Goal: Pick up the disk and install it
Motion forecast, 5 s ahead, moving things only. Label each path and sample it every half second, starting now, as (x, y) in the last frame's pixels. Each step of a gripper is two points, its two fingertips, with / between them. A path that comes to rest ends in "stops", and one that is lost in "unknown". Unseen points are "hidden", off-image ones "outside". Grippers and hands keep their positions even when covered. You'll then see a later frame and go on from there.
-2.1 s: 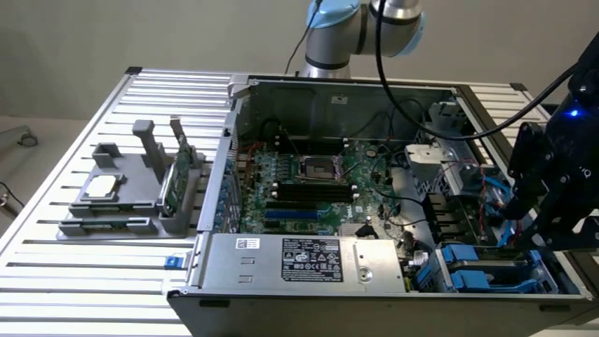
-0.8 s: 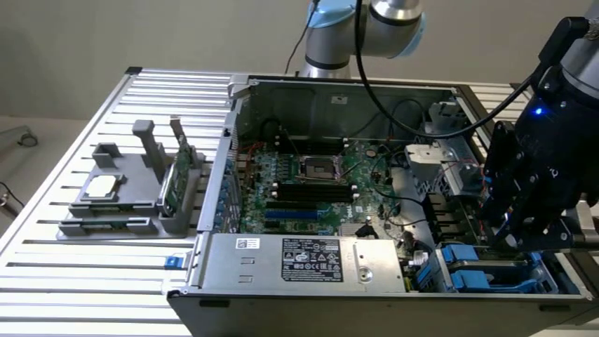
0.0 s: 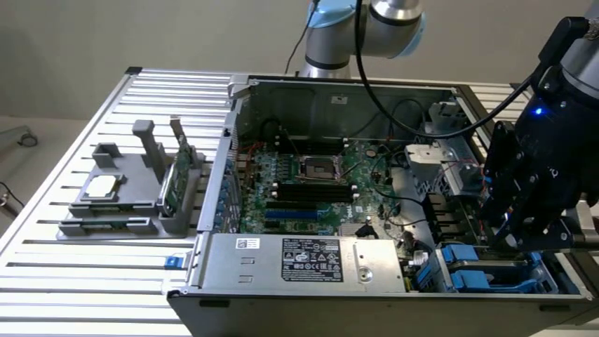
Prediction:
gripper: (495, 249)/(484, 222) (494, 248)/(484, 221) (492, 243)/(482, 217) (490, 238)/(480, 214) (490, 232)/(485, 219) (487, 234)/(482, 221) (485, 232)/(481, 220) (483, 228)/(478, 215) (483, 222)/(478, 210) (485, 217)/(480, 205) (487, 219)/(482, 206)

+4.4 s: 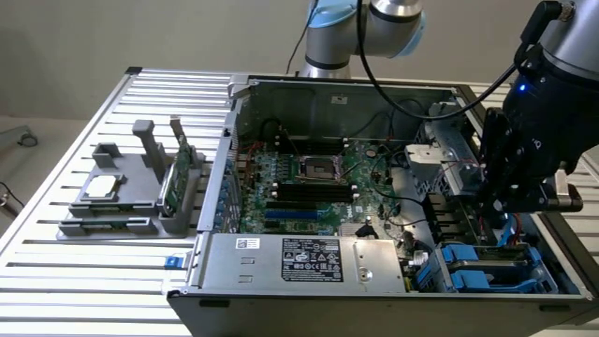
gripper: (485, 218)/(480, 205) (486, 218)/(481, 206) (487, 221)/(482, 209) (487, 225)/(482, 212) (486, 226)/(481, 214) (486, 227)/(481, 214) (487, 227)/(482, 215) (487, 228)/(482, 215) (488, 228)/(483, 216) (488, 228)/(483, 217) (487, 225)/(485, 220)

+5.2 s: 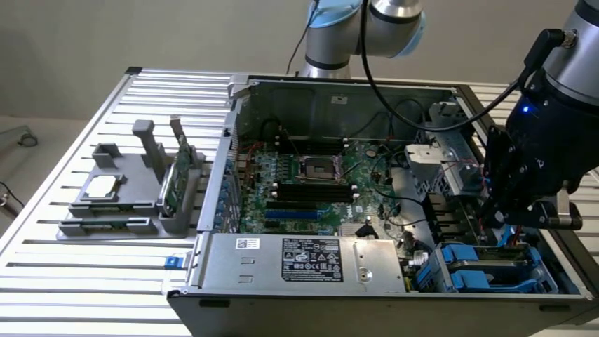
gripper: (487, 225)/(485, 221) (487, 230)/(485, 225) (485, 235)/(483, 230) (484, 239)/(482, 234) (485, 242)/(483, 237) (486, 244)/(484, 239) stops

